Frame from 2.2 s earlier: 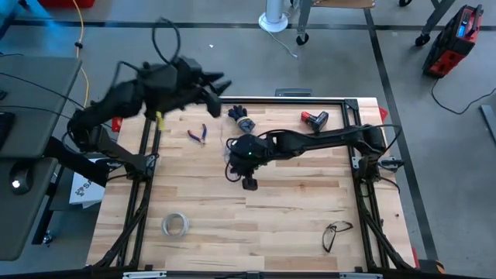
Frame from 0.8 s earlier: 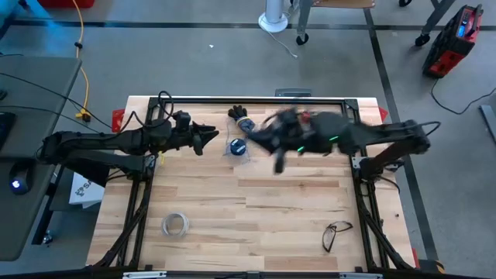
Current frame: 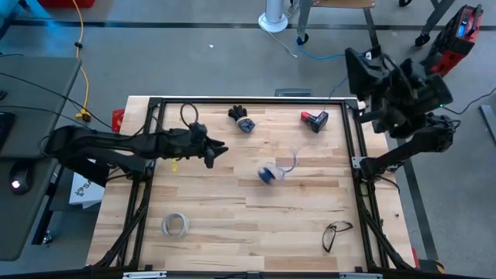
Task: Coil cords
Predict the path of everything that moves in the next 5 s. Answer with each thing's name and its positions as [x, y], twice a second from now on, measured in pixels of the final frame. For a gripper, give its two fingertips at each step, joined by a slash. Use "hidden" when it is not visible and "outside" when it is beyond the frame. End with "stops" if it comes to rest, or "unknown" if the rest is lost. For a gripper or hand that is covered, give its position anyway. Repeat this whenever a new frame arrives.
blue wire spool: [268, 174] [289, 180] [292, 177] [291, 177] [291, 177] [291, 177] [291, 177] [291, 177] [291, 177] [291, 177] [284, 174]
loose blue wire: [319, 109] [319, 110] [302, 126] [298, 129] [297, 131] [296, 132] [296, 132] [296, 132] [295, 132] [295, 132] [284, 130]
robot's left gripper: [225, 145]/[228, 149] [238, 150]/[240, 155] [243, 139]/[243, 144] [263, 140]/[264, 147] [286, 131]/[287, 139] [299, 136]/[300, 145] [302, 136]/[304, 145] [298, 133]/[300, 142] [301, 132]/[303, 142] [301, 136]/[301, 139] [295, 136]/[295, 136]
robot's right gripper: [346, 50]/[346, 50] [332, 42]/[332, 42] [310, 62]/[310, 62] [310, 70]/[310, 70] [308, 75]/[308, 75] [306, 78]/[306, 78] [305, 78]/[305, 78] [304, 79]/[304, 79] [304, 81]/[304, 81] [304, 81]/[304, 81] [299, 76]/[300, 73]

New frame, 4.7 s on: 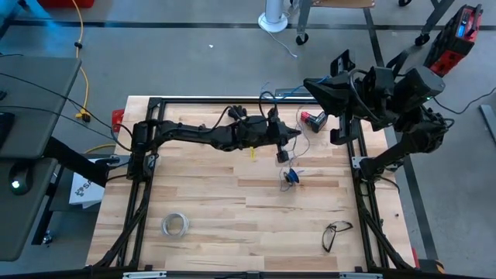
blue wire spool: [291, 177] [280, 172] [233, 164] [259, 164] [266, 166] [261, 169] [258, 169] [261, 158] [256, 169] [257, 170] [261, 161]
loose blue wire: [295, 133] [277, 128] [252, 133] [262, 135] [263, 138] [259, 140] [256, 140] [258, 133] [255, 139] [255, 140] [258, 135]
robot's left gripper: [300, 132]/[301, 132] [279, 138]/[279, 138] [259, 120]/[259, 120] [261, 123]/[261, 123] [263, 130]/[263, 130] [257, 114]/[257, 114] stops
robot's right gripper: [304, 81]/[304, 81] [294, 85]/[299, 77] [300, 115]/[308, 104] [293, 166]/[300, 157] [270, 172]/[275, 165] [271, 177]/[274, 169] [270, 167]/[275, 160] [256, 176]/[260, 168] [256, 173]/[260, 165] [259, 173]/[263, 165] [257, 164]/[262, 156]

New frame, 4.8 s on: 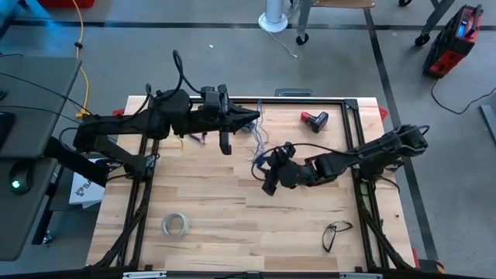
blue wire spool: [261, 161] [261, 160] [260, 159] [260, 158] [255, 177] [259, 161] [259, 156] [258, 156] [258, 157] [256, 163] [254, 172]
robot's right gripper: [257, 167]/[261, 159] [258, 164]/[262, 156] [254, 167]/[256, 160] [254, 161]/[256, 155] [258, 169]/[260, 163] [256, 157]/[258, 151] [257, 163]/[259, 157] [253, 166]/[254, 160] [255, 154]/[257, 148] [256, 157]/[258, 151] [253, 163]/[254, 157]

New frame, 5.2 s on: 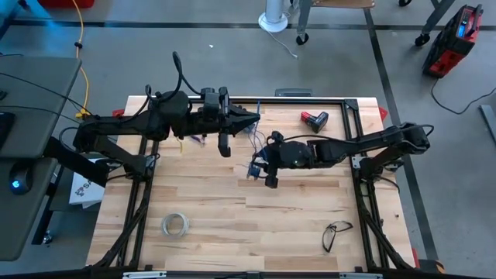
blue wire spool: [254, 171] [252, 166] [261, 166] [271, 160] [269, 154] [257, 152] [251, 157] [253, 159] [253, 160] [245, 163] [236, 165]
loose blue wire: [256, 139] [255, 139] [247, 146] [246, 152] [247, 149] [247, 143] [249, 141] [247, 141] [247, 142] [246, 146] [245, 150]
robot's left gripper: [260, 116]/[260, 116] [260, 117]/[260, 117] [241, 123]/[241, 124] [225, 161]/[226, 164] [217, 177]/[219, 183] [226, 154]/[230, 164] [237, 148]/[241, 158] [244, 144]/[247, 156] [247, 152]/[247, 155] [248, 153]/[248, 153] [230, 162]/[230, 162]
robot's right gripper: [251, 162]/[252, 156] [250, 157]/[250, 155] [258, 152]/[258, 152] [265, 144]/[265, 144] [268, 135]/[268, 135] [258, 132]/[258, 132] [254, 136]/[254, 136] [252, 139]/[252, 139] [252, 142]/[252, 142] [251, 144]/[251, 144] [254, 142]/[257, 135]

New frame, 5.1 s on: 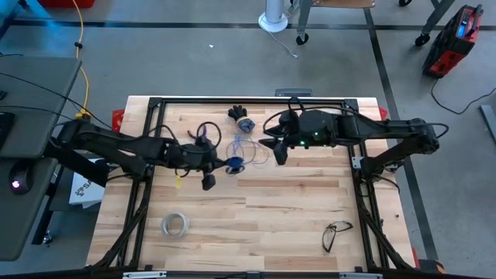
blue wire spool: [235, 165] [235, 119] [221, 91] [241, 108] [244, 117] [248, 125] [250, 128] [262, 115] [270, 122] [266, 128] [261, 130]
loose blue wire: [245, 150] [246, 148] [238, 139] [234, 143] [233, 147] [235, 150] [235, 152] [239, 152] [260, 156] [254, 160] [253, 160]
robot's left gripper: [224, 164]/[224, 164] [232, 130]/[232, 130] [234, 101]/[234, 101] [229, 97]/[229, 97] [236, 118]/[236, 118] [241, 123]/[241, 123] [244, 125]/[244, 125] [233, 126]/[234, 130] [233, 156]/[235, 161] [237, 121]/[238, 127] [247, 124]/[247, 131]
robot's right gripper: [259, 141]/[263, 133] [256, 153]/[258, 143] [274, 137]/[272, 127] [266, 136]/[265, 125] [261, 135]/[263, 121] [258, 138]/[260, 123] [258, 135]/[259, 132] [265, 122]/[265, 122] [278, 127]/[278, 127] [276, 135]/[276, 135] [267, 136]/[267, 136]

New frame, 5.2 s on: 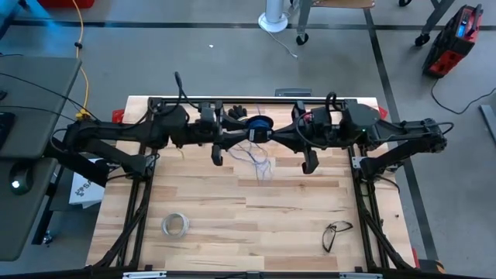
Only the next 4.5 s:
blue wire spool: [260, 129] [259, 130] [259, 136] [259, 136] [260, 135] [270, 131] [283, 127] [285, 123] [285, 122] [290, 116]
loose blue wire: [253, 159] [248, 168] [251, 167] [253, 167] [254, 167] [252, 167] [257, 163] [265, 161] [263, 164] [271, 155]
robot's left gripper: [251, 126]/[251, 134] [251, 133]/[250, 141] [246, 130]/[246, 138] [249, 137]/[248, 145] [256, 141]/[255, 144] [255, 146]/[255, 146] [256, 143]/[256, 145] [262, 138]/[261, 148] [273, 140]/[273, 150] [277, 144]/[278, 151]
robot's right gripper: [268, 135]/[268, 135] [268, 136]/[268, 136] [268, 142]/[268, 142] [268, 142]/[268, 142] [268, 141]/[268, 141] [279, 131]/[279, 131] [287, 124]/[287, 124] [290, 120]/[290, 120] [290, 119]/[290, 119] [298, 111]/[298, 111]

